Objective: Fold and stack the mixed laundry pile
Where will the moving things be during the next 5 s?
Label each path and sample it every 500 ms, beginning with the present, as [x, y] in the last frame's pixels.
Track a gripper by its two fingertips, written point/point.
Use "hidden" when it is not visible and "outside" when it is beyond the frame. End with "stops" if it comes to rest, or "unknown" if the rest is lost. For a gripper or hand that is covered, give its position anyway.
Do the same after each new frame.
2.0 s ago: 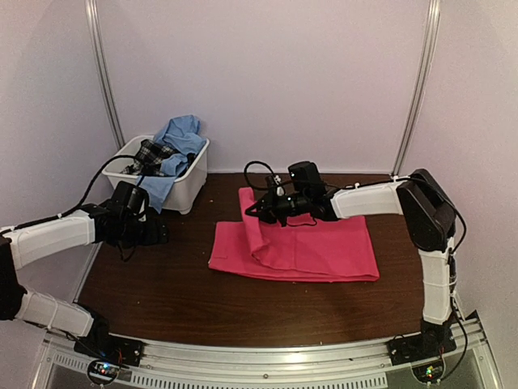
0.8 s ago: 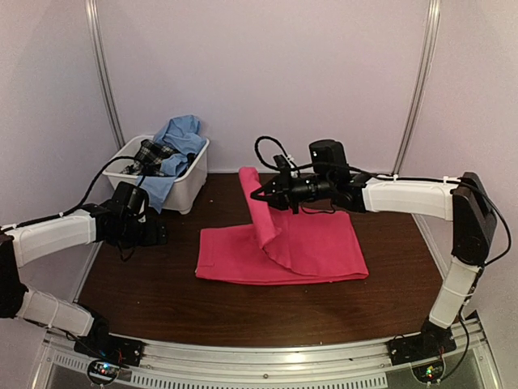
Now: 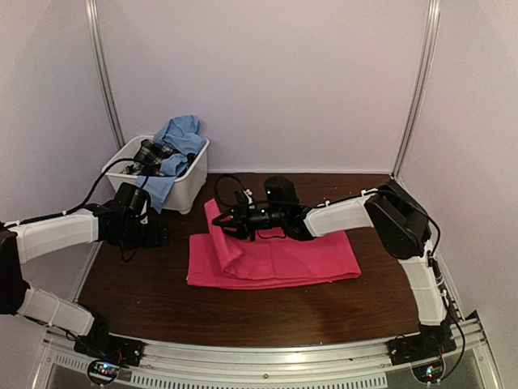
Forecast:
pink cloth: [271, 254] [272, 252] [273, 252] [273, 252] [273, 252] [274, 252] [276, 253] [278, 254] [288, 249] [307, 241] [306, 238]
robot's left gripper: [142, 241]/[170, 237] [161, 238]/[188, 235] [214, 224]/[238, 229] [213, 247]/[235, 253] [170, 254]/[195, 261] [188, 231]/[211, 235] [185, 249]/[209, 252] [181, 252]/[205, 252] [187, 256]/[209, 254] [201, 258]/[221, 256] [232, 258]/[244, 254]
robot's right gripper: [213, 223]/[216, 229] [240, 191]/[249, 200] [321, 207]/[332, 213] [332, 234]/[342, 239] [342, 239]/[356, 246] [329, 241]/[336, 246] [340, 256]/[347, 263] [347, 237]/[358, 244] [349, 242]/[349, 243] [365, 206]/[365, 207] [349, 201]/[350, 201]

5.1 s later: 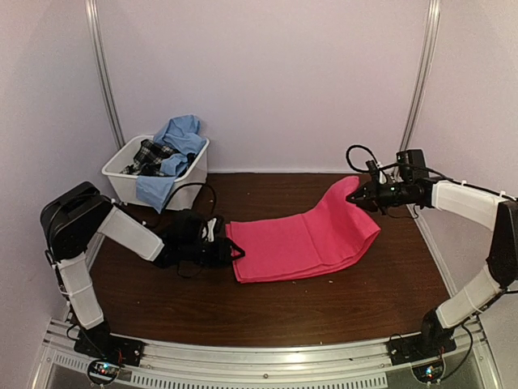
pink cloth: [305, 237] [286, 239] [281, 240] [275, 241] [271, 241] [271, 242] [271, 247] [268, 259] stops
robot's left gripper: [234, 258]/[244, 254] [241, 257]/[243, 256] [243, 257]/[245, 256] [244, 257]/[245, 256] [218, 261]/[229, 256] [244, 229]/[256, 230] [236, 245]/[249, 246] [234, 227]/[248, 230] [236, 252]/[249, 254] stops
robot's right gripper: [346, 199]/[347, 200] [298, 200]/[299, 201] [250, 224]/[251, 225] [237, 240]/[238, 240] [228, 225]/[235, 232] [280, 197]/[285, 201] [279, 268]/[283, 270] [271, 198]/[276, 199] [255, 205]/[265, 202] [265, 213]/[273, 208] [297, 196]/[305, 193]

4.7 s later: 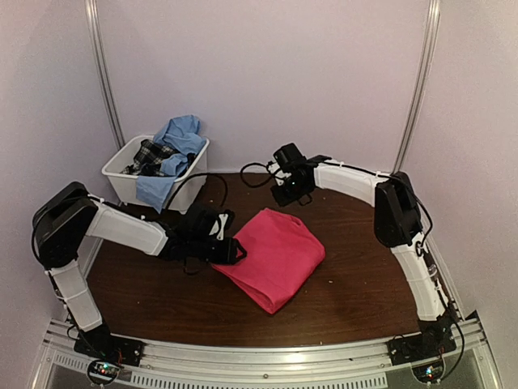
pink cloth: [270, 259] [270, 259] [262, 257] [255, 254] [260, 251] [284, 244] [308, 238] [308, 234] [313, 223] [349, 197] [363, 189]
robot's left gripper: [235, 254]/[246, 255] [235, 253]/[247, 254] [234, 253]/[248, 254] [221, 238]/[239, 240] [204, 224]/[221, 225] [208, 237]/[221, 237] [229, 220]/[246, 220] [224, 215]/[240, 215] [220, 215]/[237, 216] [213, 214]/[230, 214] [205, 214]/[222, 214]
robot's right gripper: [280, 200]/[285, 197] [280, 194]/[288, 194] [271, 232]/[276, 234] [296, 234]/[300, 238] [279, 219]/[286, 218] [257, 260]/[267, 256] [311, 246]/[323, 243] [300, 268]/[308, 264] [291, 232]/[300, 232] [328, 199]/[338, 202] [353, 190]/[363, 193]

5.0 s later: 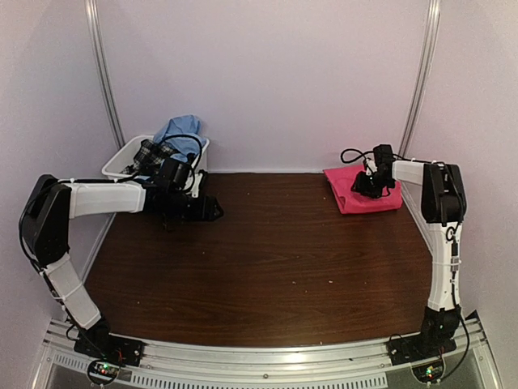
light blue shirt: [173, 158] [173, 158] [173, 158] [173, 158] [173, 158] [173, 158] [173, 158] [173, 158] [172, 152] [169, 141] [161, 123]
black plaid garment: [155, 160] [155, 160] [155, 160] [155, 160] [155, 160] [155, 160] [155, 160] [155, 160] [155, 158] [152, 155] [146, 155]
robot's left gripper: [205, 214]/[222, 214] [196, 204]/[217, 204] [188, 197]/[212, 198] [183, 197]/[210, 197] [175, 181]/[203, 181] [126, 135]/[153, 128] [146, 147]/[168, 142] [166, 145]/[184, 137] [188, 144]/[189, 143] [175, 93]/[176, 93] [152, 60]/[152, 59]
robot's right gripper: [353, 190]/[363, 193] [351, 184]/[362, 186] [328, 173]/[338, 174] [328, 192]/[338, 193] [337, 167]/[354, 169] [382, 114]/[410, 117] [374, 152]/[400, 154] [366, 158]/[391, 161] [365, 161]/[389, 163] [362, 161]/[385, 164] [361, 161]/[383, 165]

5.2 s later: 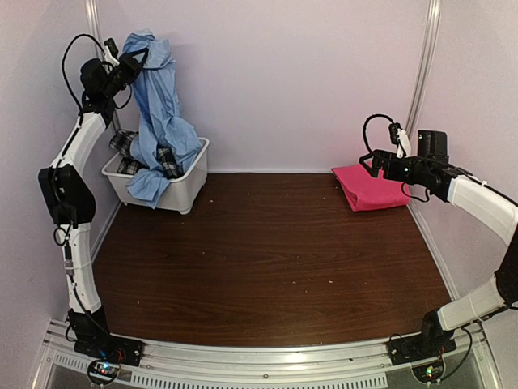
light blue shirt: [161, 120] [171, 111] [191, 107] [215, 111] [227, 116] [256, 116] [340, 124] [298, 199] [285, 229] [278, 244] [279, 241]
black plaid garment: [146, 155] [149, 154] [153, 154] [158, 155] [164, 154] [170, 153] stops
robot's left gripper: [148, 52]/[149, 51] [171, 31]/[171, 30] [229, 12]/[228, 11] [272, 22]/[272, 21] [287, 22]/[286, 21] [279, 18]/[269, 3] [207, 61]/[211, 39] [178, 121]/[201, 106] [183, 206]/[211, 209] [180, 236]/[208, 238] [187, 270]/[210, 265]
robot's right gripper: [360, 160]/[382, 164] [356, 155]/[376, 160] [302, 134]/[320, 131] [259, 105]/[280, 95] [258, 90]/[274, 86] [299, 70]/[299, 70] [362, 36]/[362, 36] [281, 118]/[300, 116] [310, 227]/[327, 222] [293, 282]/[314, 268] [304, 274]/[305, 274]

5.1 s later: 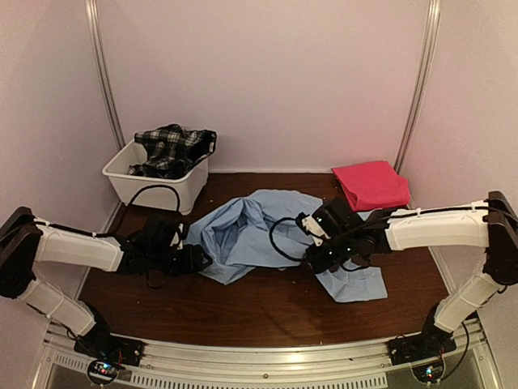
light blue shirt: [279, 241] [302, 211] [320, 211] [319, 250] [315, 253] [311, 257] [313, 249] [329, 197] [335, 168] [309, 220] [291, 255]
robot's left gripper: [195, 265]/[212, 261] [186, 217]/[186, 217] [194, 224]/[202, 228] [201, 247]/[217, 253] [239, 246]/[253, 253] [256, 247]/[265, 257] [257, 251]/[257, 251] [239, 121]/[239, 121] [254, 99]/[254, 99] [219, 86]/[219, 86] [196, 173]/[197, 173]
robot's right gripper: [308, 259]/[308, 259] [389, 140]/[389, 140] [415, 127]/[415, 127] [403, 193]/[404, 193] [394, 207]/[394, 207] [396, 206]/[396, 206] [400, 203]/[400, 203] [423, 94]/[423, 95] [515, 33]/[515, 33] [509, 38]/[510, 38] [344, 130]/[359, 123]

